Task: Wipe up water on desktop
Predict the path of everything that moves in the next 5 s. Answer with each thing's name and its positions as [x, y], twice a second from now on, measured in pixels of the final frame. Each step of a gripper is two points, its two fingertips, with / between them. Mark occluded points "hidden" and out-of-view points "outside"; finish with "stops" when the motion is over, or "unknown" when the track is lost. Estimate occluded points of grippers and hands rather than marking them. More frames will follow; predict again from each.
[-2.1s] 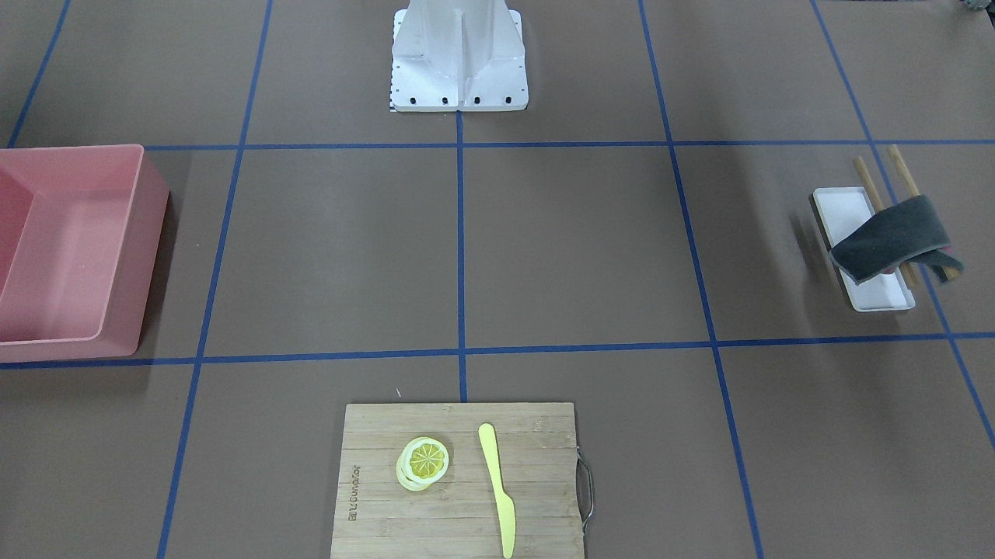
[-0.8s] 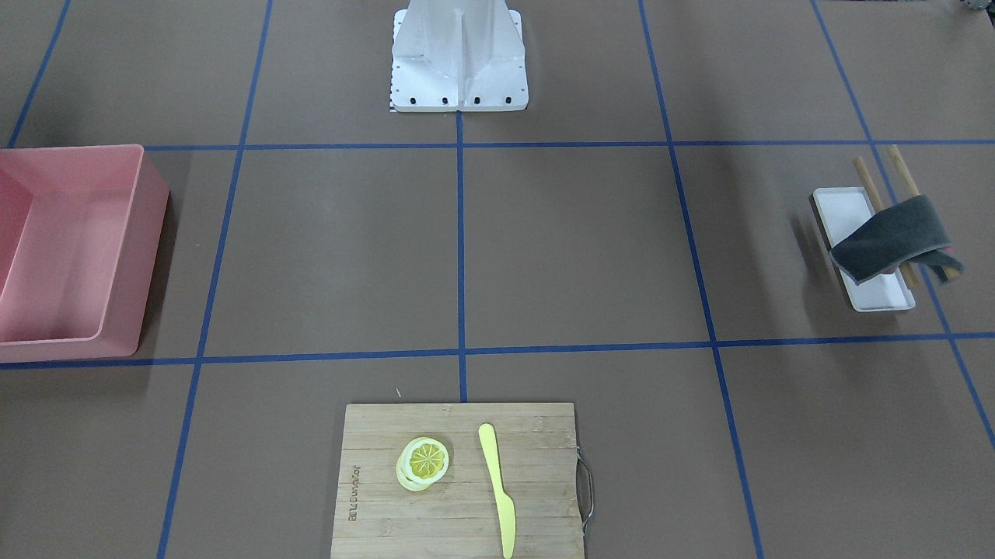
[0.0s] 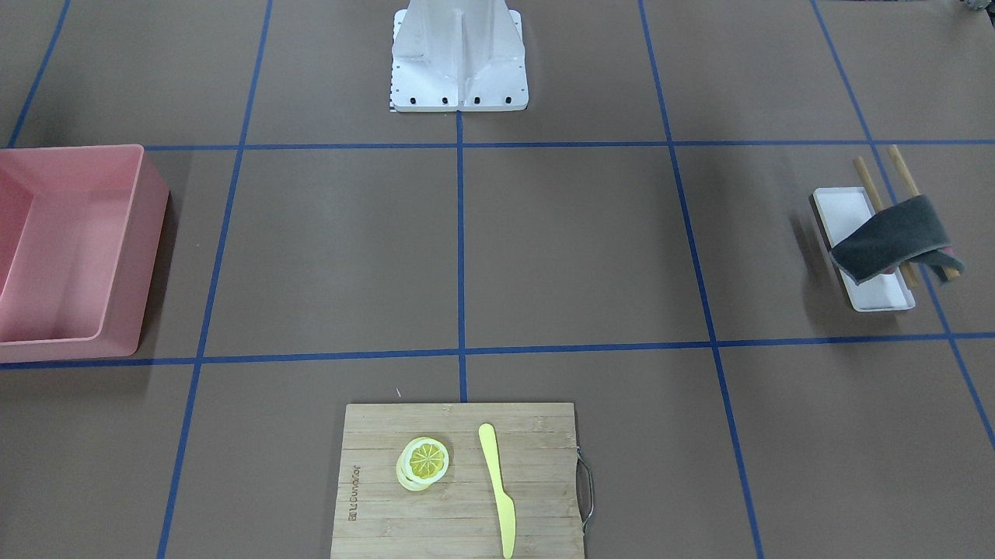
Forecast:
dark grey cloth with pink underside: [892, 241] [892, 241] [892, 241] [893, 241] [894, 242] [896, 242] [904, 248] [894, 258] [813, 273] [718, 289] [635, 288]
robot's left gripper: outside outside [993, 241]/[945, 238] [972, 254]/[931, 250] [950, 260]/[942, 259] [945, 258]/[944, 258] [947, 251]/[946, 251] [944, 247]/[943, 247] [883, 262]/[882, 262] [753, 280]/[752, 280] [646, 281]/[645, 281]
robot's right gripper: outside outside outside outside outside outside outside outside outside outside [80, 245]/[11, 271]

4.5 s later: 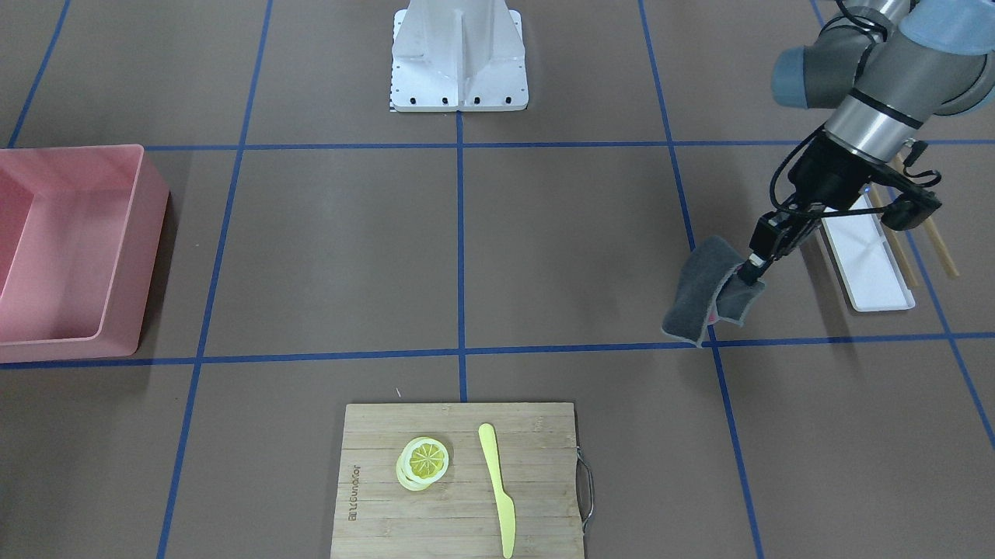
dark grey cloth with pink underside: [709, 290] [628, 287] [547, 284] [491, 272] [457, 251] [439, 226] [424, 200] [411, 177] stops
robot's left gripper: [744, 280]/[743, 281] [634, 281]/[633, 282] [554, 276]/[554, 276] [518, 263]/[518, 263] [478, 236]/[478, 237] [432, 180]/[431, 181] [422, 154]/[422, 155] [421, 139]/[420, 139] [429, 130]/[428, 131] [431, 133]/[430, 133] [440, 137]/[439, 138]
robot's right gripper: outside [95, 247]/[28, 273] [237, 258]/[170, 283] [356, 231]/[292, 256] [417, 203]/[357, 225] [424, 199]/[365, 221] [422, 202]/[367, 221] [419, 206]/[371, 223] [417, 207]/[376, 222] [412, 210]/[388, 219] [400, 216]/[398, 217]

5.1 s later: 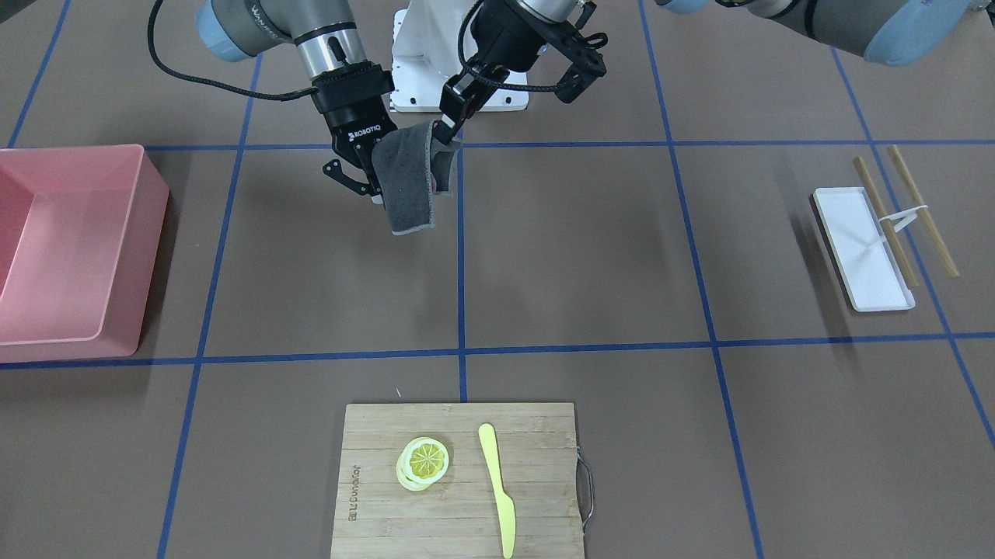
dark grey cloth with pink underside: [412, 175] [411, 186] [410, 197] [406, 206] [395, 209] [380, 218] [330, 230] [286, 249] [253, 279] [281, 291] [353, 283]
robot's left gripper: [441, 138]/[440, 138] [463, 148]/[462, 148] [533, 183]/[522, 188] [657, 218]/[611, 227] [779, 263]/[711, 259] outside/[912, 257] outside outside stops
robot's right gripper: [399, 216]/[398, 217] [396, 217]/[394, 218] [395, 215]/[393, 216] [388, 214]/[387, 215] [385, 216]/[383, 217] [373, 222]/[372, 223] [336, 238]/[334, 239] [246, 229]/[244, 229] [197, 260]/[195, 260] [249, 284]/[247, 284] [359, 265]/[357, 265]

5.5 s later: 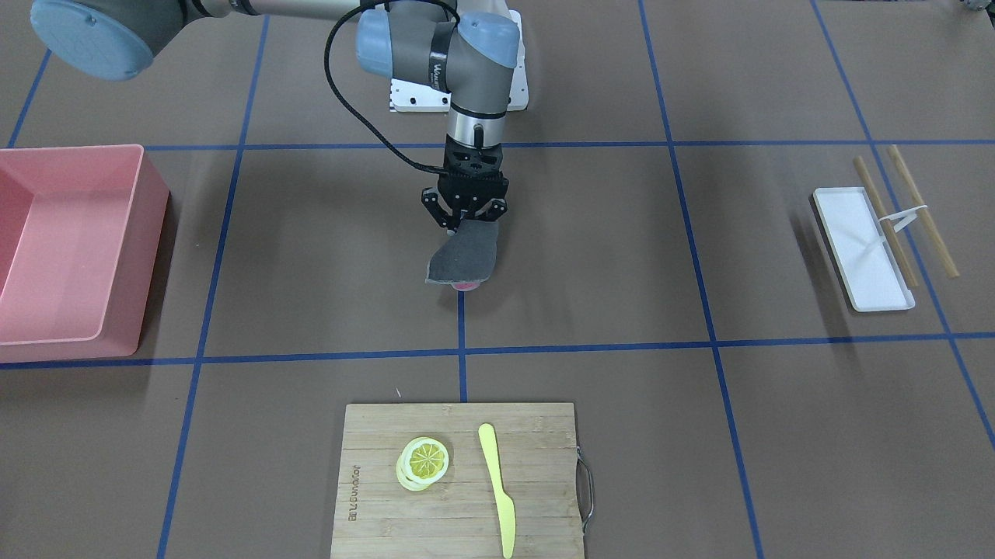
dark grey cloth with pink underside: [465, 255] [374, 266] [283, 277] [306, 276] [358, 271] [352, 254] [307, 230] [261, 206] [208, 213] [150, 245] [91, 277]
robot's right gripper: [458, 245]/[456, 245] [395, 261]/[393, 261] [253, 273]/[252, 273] [160, 259]/[158, 259] [301, 263]/[299, 263] [438, 243]/[436, 243] [430, 214]/[428, 214] [306, 182]/[303, 181] [105, 176]/[103, 176] outside outside

